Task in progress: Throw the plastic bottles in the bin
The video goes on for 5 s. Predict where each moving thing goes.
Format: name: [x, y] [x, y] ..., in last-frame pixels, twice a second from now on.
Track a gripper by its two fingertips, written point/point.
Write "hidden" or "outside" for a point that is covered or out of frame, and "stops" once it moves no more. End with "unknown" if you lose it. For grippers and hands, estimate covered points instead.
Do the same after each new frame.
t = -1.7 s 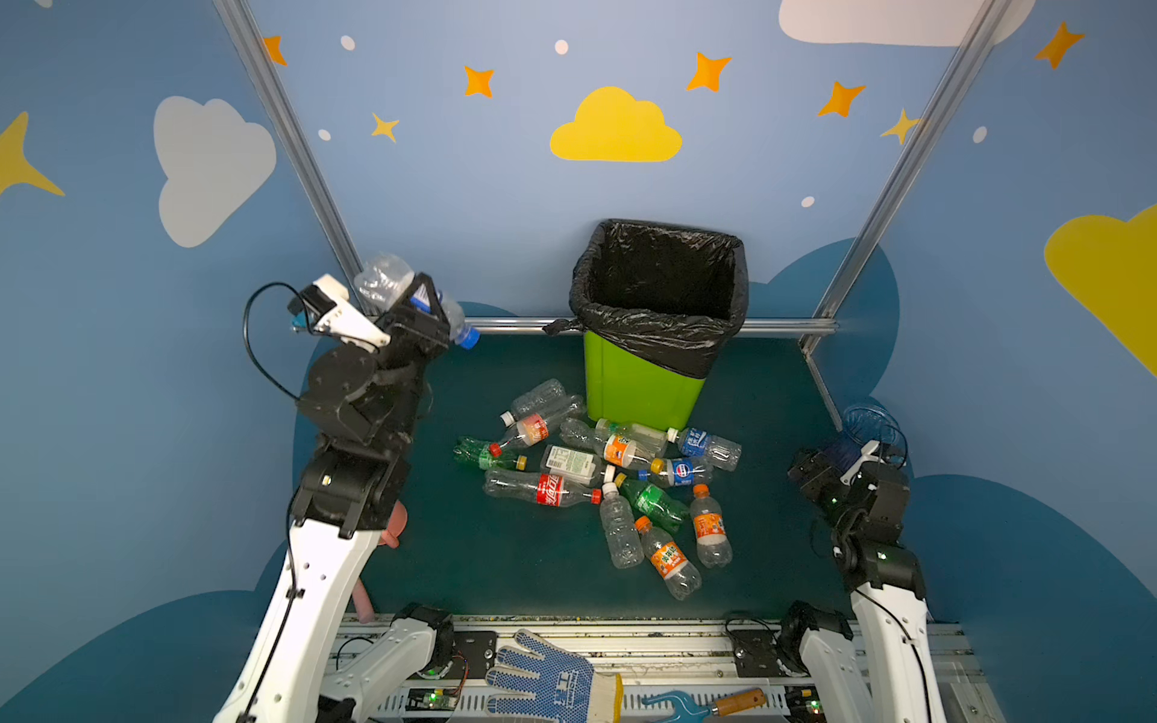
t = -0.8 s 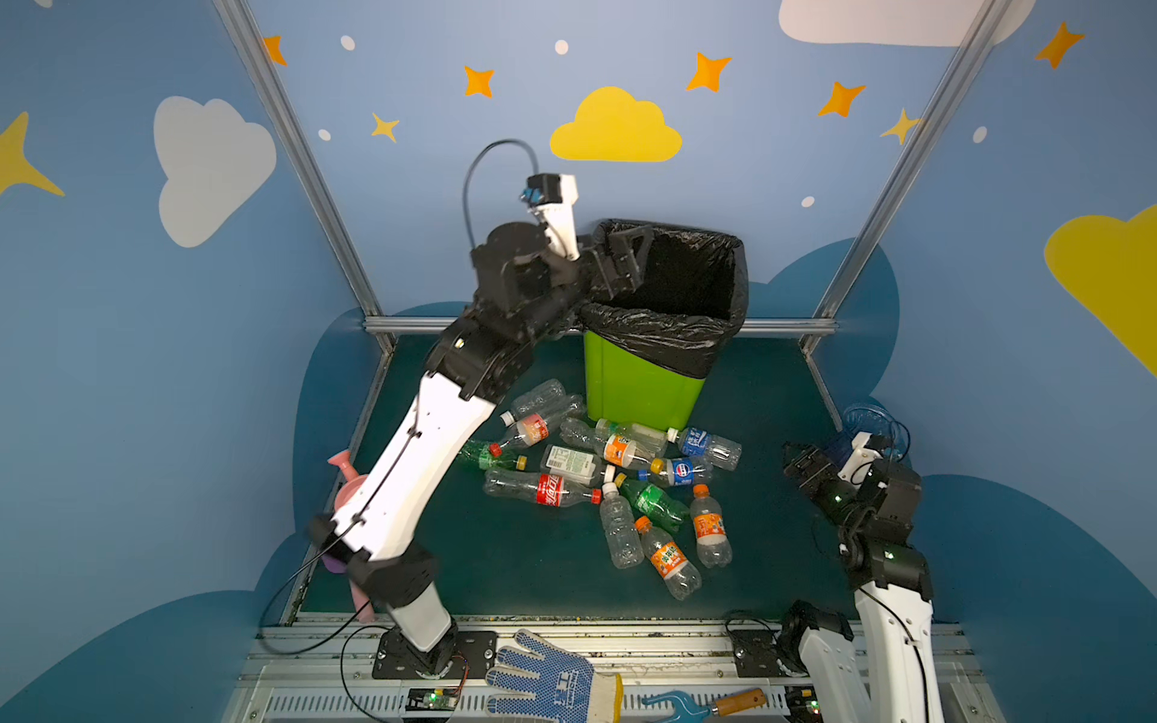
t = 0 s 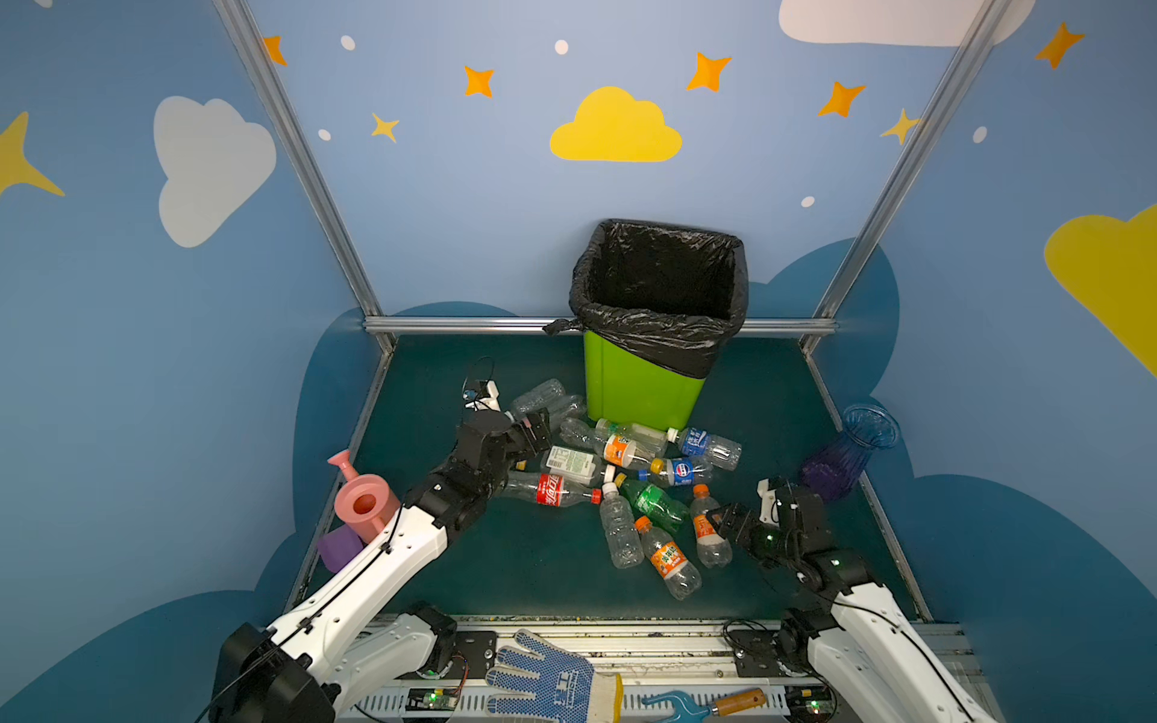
orange-capped soda bottle: [711, 526] [719, 527] [726, 531] [733, 515] [783, 407] [834, 265] hidden hidden hidden hidden hidden
left gripper: [532, 414]/[548, 418] [518, 415]/[538, 420] [507, 420]/[529, 423] [498, 426]/[519, 430] [489, 438]/[508, 443] [491, 443]/[510, 451] [489, 444]/[507, 455] [499, 450]/[514, 466] [513, 457]/[524, 480] [527, 464]/[534, 494] [535, 467]/[536, 501]
right gripper: [709, 519]/[727, 506] [710, 521]/[732, 510] [712, 522]/[738, 524] [720, 507]/[748, 518] [767, 404]/[799, 418] [811, 265]/[850, 281] [738, 301]/[735, 266] [752, 357]/[750, 316] [747, 423]/[754, 391] [742, 489]/[759, 467] [743, 493]/[761, 472]

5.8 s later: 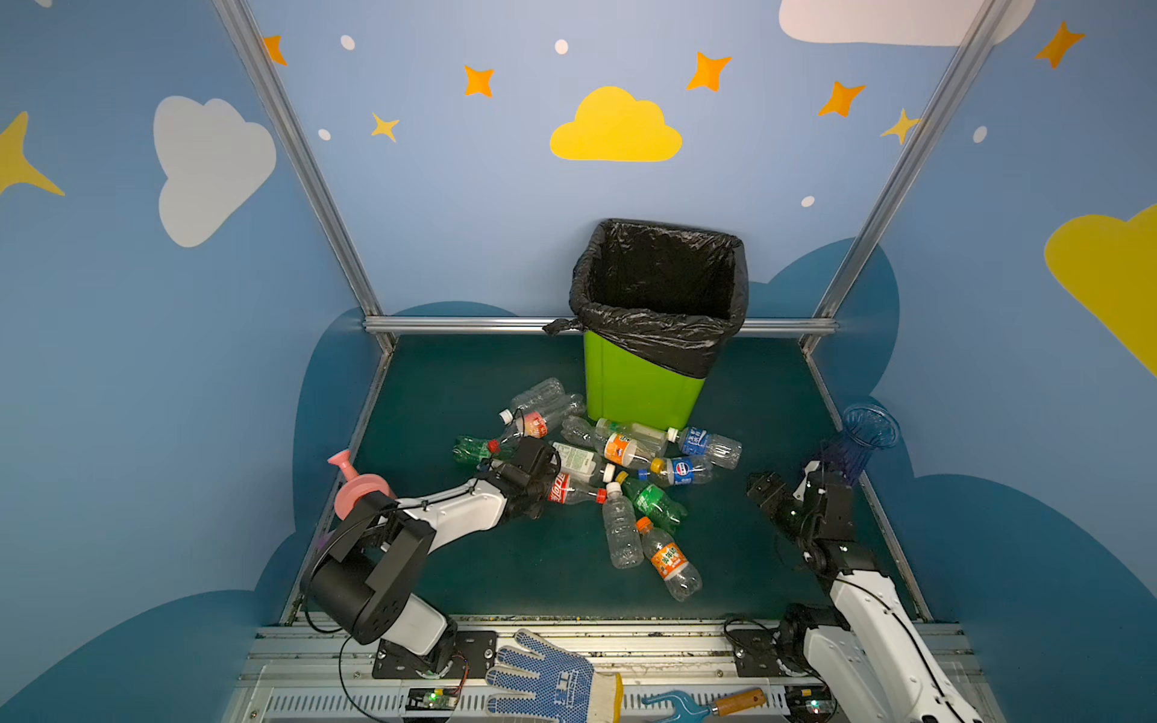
red-label cola bottle: [546, 488] [541, 484] [495, 424] [530, 252] [637, 270] hidden hidden hidden hidden hidden hidden
left gripper: [548, 472]/[539, 512] [540, 467]/[531, 507] [496, 406]/[496, 444] [534, 228]/[537, 270] [606, 233]/[629, 238] [588, 330]/[601, 355] [564, 389]/[573, 422] [555, 421]/[566, 448] [550, 424]/[561, 451] [541, 427]/[553, 456] [532, 430]/[544, 458]
right gripper: [747, 492]/[763, 474] [749, 493]/[766, 474] [753, 484]/[767, 466] [761, 484]/[769, 465] [766, 487]/[771, 466] [753, 497]/[753, 476] [711, 530]/[720, 511] [665, 561]/[689, 544] [651, 561]/[681, 551] stops

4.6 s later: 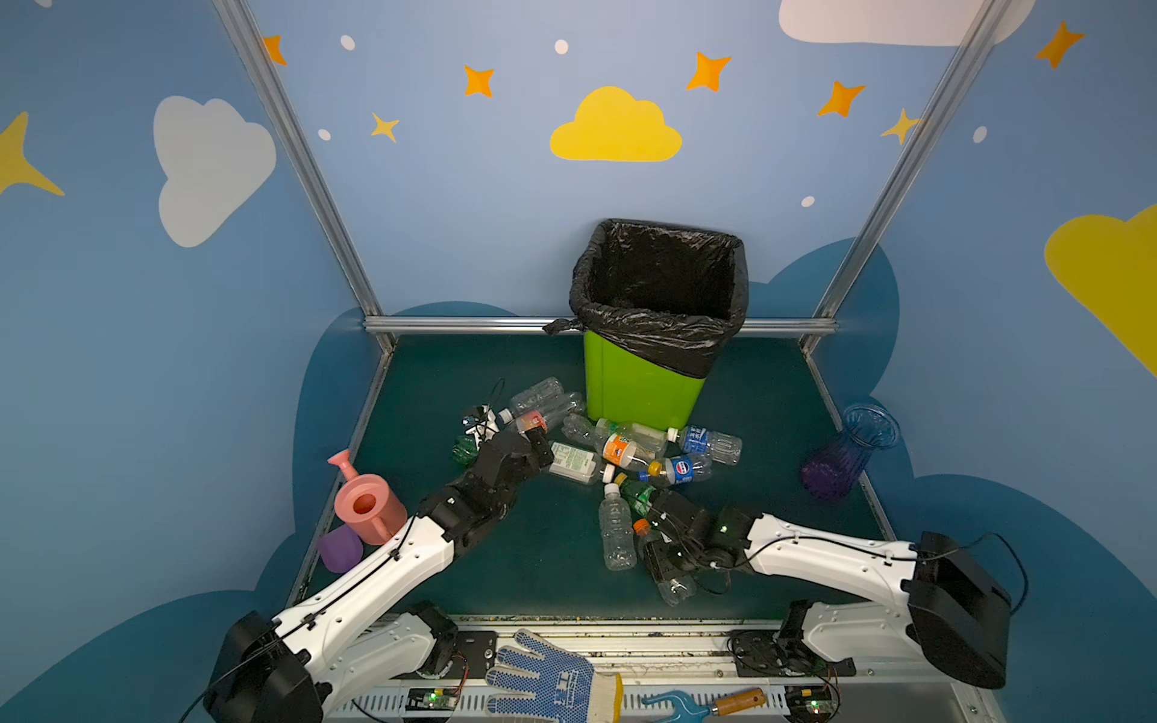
orange-capped soda bottle: [665, 564] [664, 554] [701, 423] [748, 251] hidden hidden hidden hidden hidden hidden hidden
clear bottle with white cap: [616, 528] [616, 528] [620, 528] [620, 528] [620, 528] [620, 528] [620, 528] [617, 527] [611, 523] [589, 430] [641, 348]
left gripper: [539, 428]/[551, 457] [529, 430]/[542, 459] [521, 432]/[535, 461] [530, 439]/[541, 466] [546, 445]/[557, 477] [602, 477]/[613, 510] [633, 512]/[604, 526] [631, 515]/[601, 526] [625, 516]/[595, 524] [600, 420]/[578, 434] [626, 324]/[637, 328]
right gripper: [647, 562]/[680, 557] [647, 553]/[678, 547] [687, 428]/[723, 428] [730, 255]/[767, 264] [711, 315]/[701, 273] [754, 405]/[759, 371] [761, 457]/[767, 427] [765, 463]/[772, 433] [769, 468]/[778, 439] stops

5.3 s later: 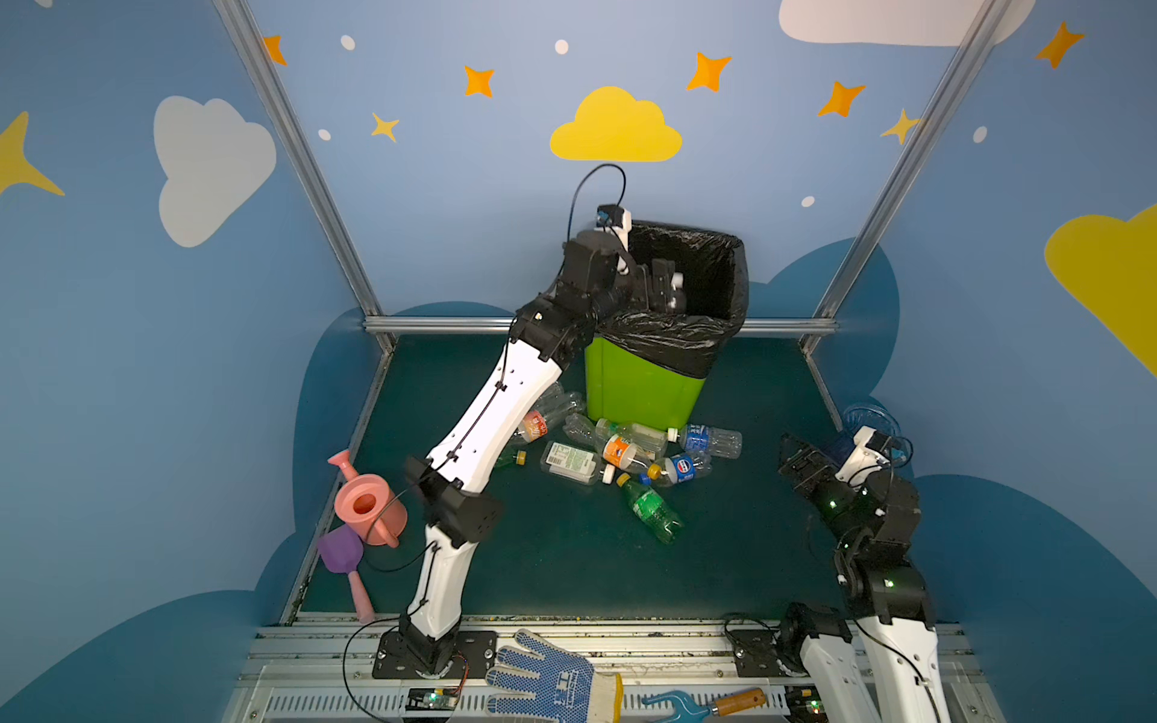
clear bottle with white cap: [673, 298] [705, 287] stops
green bottle with yellow cap: [651, 510] [651, 510] [651, 510] [651, 510] [651, 510] [649, 510] [650, 521] [659, 536] [661, 538] [661, 520] [712, 437]
left gripper: [642, 266]/[673, 264] [503, 300]/[568, 304] [539, 410]/[550, 445] [530, 418]/[542, 451] [519, 423]/[532, 457] [514, 425]/[525, 462] [510, 431]/[522, 464] [508, 434]/[521, 466] stops
right gripper: [779, 468]/[785, 436] [761, 477]/[757, 445] [696, 504]/[700, 481] [654, 513]/[673, 491] [638, 512]/[662, 493] [633, 518]/[665, 504] [636, 525]/[669, 514] [643, 538]/[674, 524] [642, 539]/[674, 524] [645, 523]/[675, 509] [697, 440]/[734, 431]

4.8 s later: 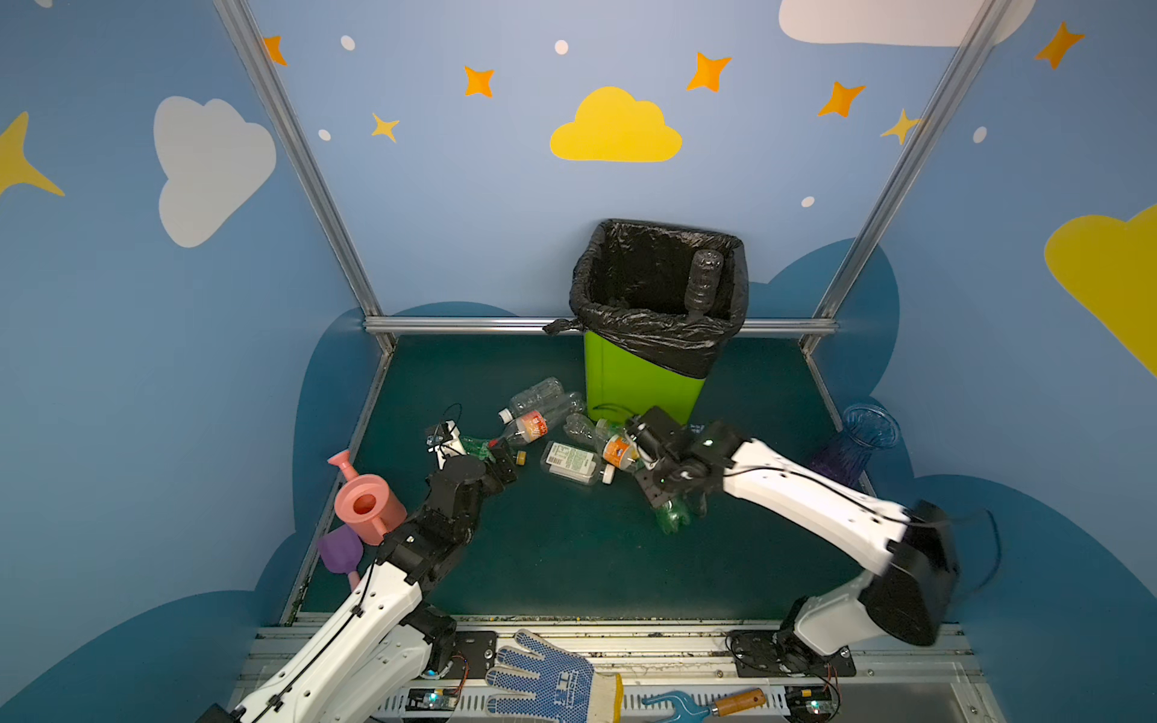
green bottle with yellow cap: [660, 492] [790, 356] [669, 287] hidden hidden hidden hidden hidden hidden hidden hidden
right gripper: [649, 499]/[678, 486] [768, 352]/[817, 347] [689, 307]/[692, 264] [765, 349]/[757, 295] [706, 451]/[711, 421] [687, 479]/[698, 454] [684, 474]/[694, 449] [686, 475]/[689, 448] [690, 475]/[690, 445] [685, 475]/[683, 452] [682, 474]/[700, 479]

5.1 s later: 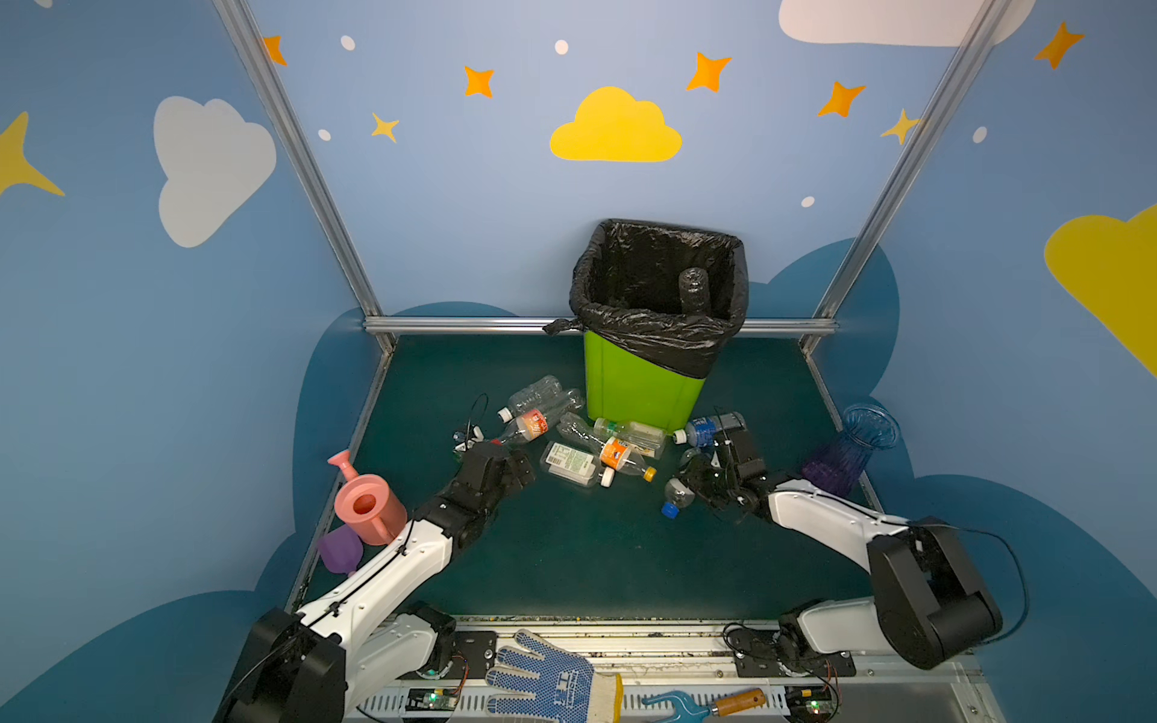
Pepsi bottle with blue cap: [689, 483] [792, 358] [853, 284] hidden hidden hidden hidden hidden hidden hidden hidden
left gripper: [521, 450]/[532, 479] [526, 451]/[536, 480] [529, 452]/[538, 481] [527, 452]/[537, 481] [543, 452]/[550, 481] [579, 447]/[570, 476] [589, 450]/[564, 479] [587, 451]/[554, 486] [584, 453]/[546, 491] [577, 458]/[540, 495] [573, 463]/[539, 493]
right gripper: [682, 474]/[703, 484] [774, 352]/[805, 370] [816, 294]/[843, 297] [782, 334]/[785, 286] [751, 425]/[756, 395] [750, 479]/[761, 457] [758, 485]/[767, 464] [760, 490]/[769, 469] stops

